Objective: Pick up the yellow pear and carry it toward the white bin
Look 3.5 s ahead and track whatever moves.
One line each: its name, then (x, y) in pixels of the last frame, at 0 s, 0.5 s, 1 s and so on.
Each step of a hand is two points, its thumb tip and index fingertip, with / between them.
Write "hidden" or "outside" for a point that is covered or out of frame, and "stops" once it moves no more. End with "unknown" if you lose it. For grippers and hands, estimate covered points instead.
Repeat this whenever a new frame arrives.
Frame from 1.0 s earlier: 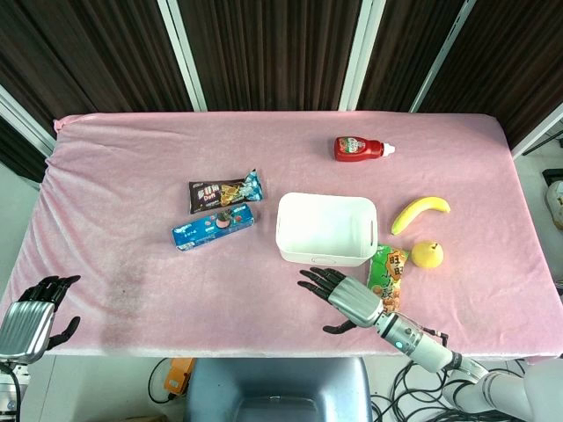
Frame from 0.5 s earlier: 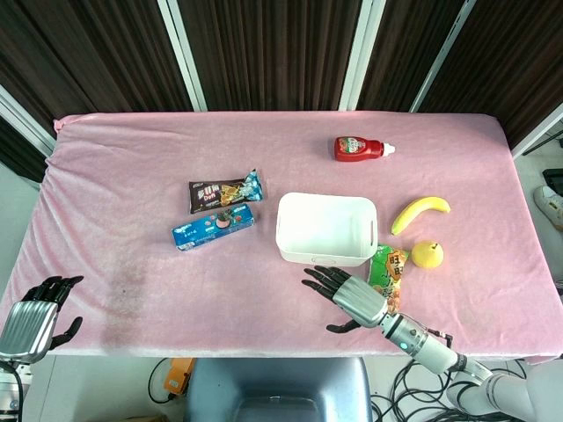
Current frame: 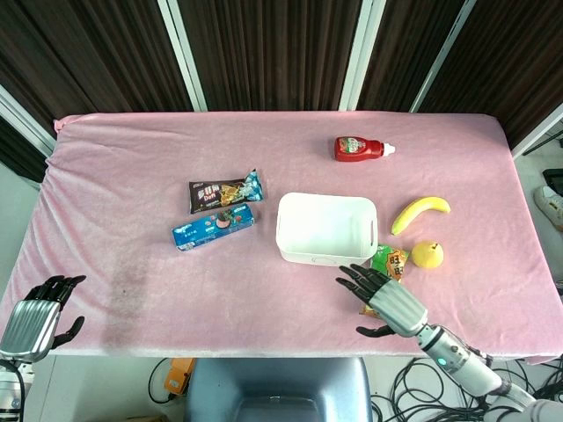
yellow pear: (427, 255) (427, 255) (427, 255) (427, 255) (427, 254) (423, 245) (408, 232) (368, 241)
right robot hand: (357, 329)/(337, 280) (436, 285)/(442, 227) (447, 274)/(455, 218) (437, 271)/(444, 222) (424, 268)/(429, 232) (415, 259)/(421, 228) (400, 248)/(407, 209) (363, 259)/(362, 207)

